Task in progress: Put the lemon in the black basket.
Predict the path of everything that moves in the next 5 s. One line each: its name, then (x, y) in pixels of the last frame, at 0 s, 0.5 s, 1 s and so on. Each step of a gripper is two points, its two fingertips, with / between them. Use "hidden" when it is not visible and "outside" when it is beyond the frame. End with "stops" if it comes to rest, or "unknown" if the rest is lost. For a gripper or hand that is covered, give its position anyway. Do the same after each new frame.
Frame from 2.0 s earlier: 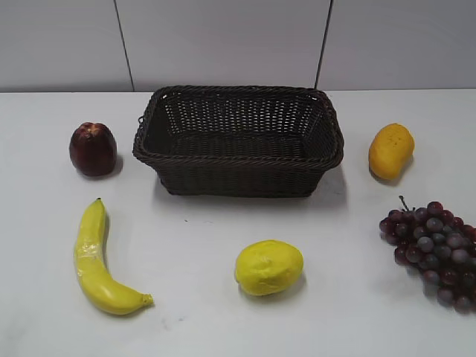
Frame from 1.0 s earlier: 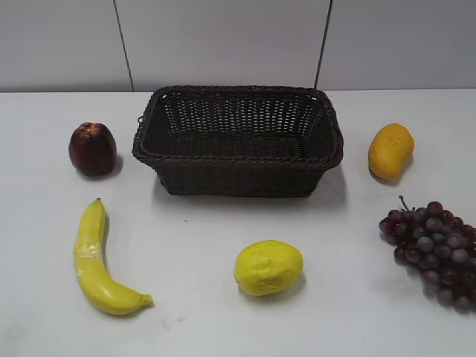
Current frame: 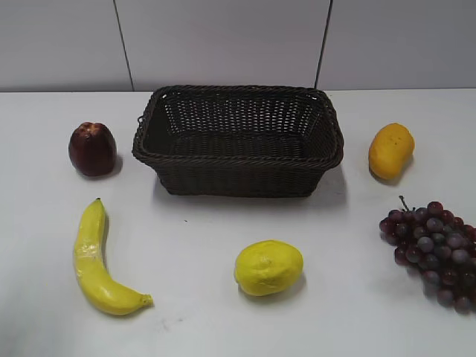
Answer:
yellow lemon: (269, 267) (269, 267) (269, 267) (269, 267) (268, 268) (265, 269) (262, 271) (272, 248) (292, 170) (252, 136) (245, 131)
robot's left gripper: outside (62, 42)/(90, 72) (229, 149)/(246, 195) (280, 204)/(294, 249) (282, 226)/(293, 270) (285, 241)/(296, 284) (288, 246)/(298, 285) (288, 233)/(299, 272) (313, 139)/(329, 178) (248, 101)/(264, 131) (221, 49)/(242, 73)

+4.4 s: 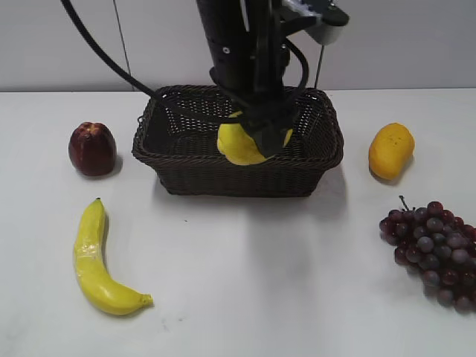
yellow lemon: (254, 138) (247, 133) (240, 128) (233, 123) (238, 129) (243, 135) (247, 141) stops
robot's left gripper: (268, 110)/(284, 142) (220, 70)/(239, 96) (237, 62)/(258, 84) (245, 98)/(264, 118) (250, 119)/(269, 138) (248, 116)/(273, 139) (210, 59)/(237, 83) (113, 39)/(146, 53) outside/(31, 51) outside outside

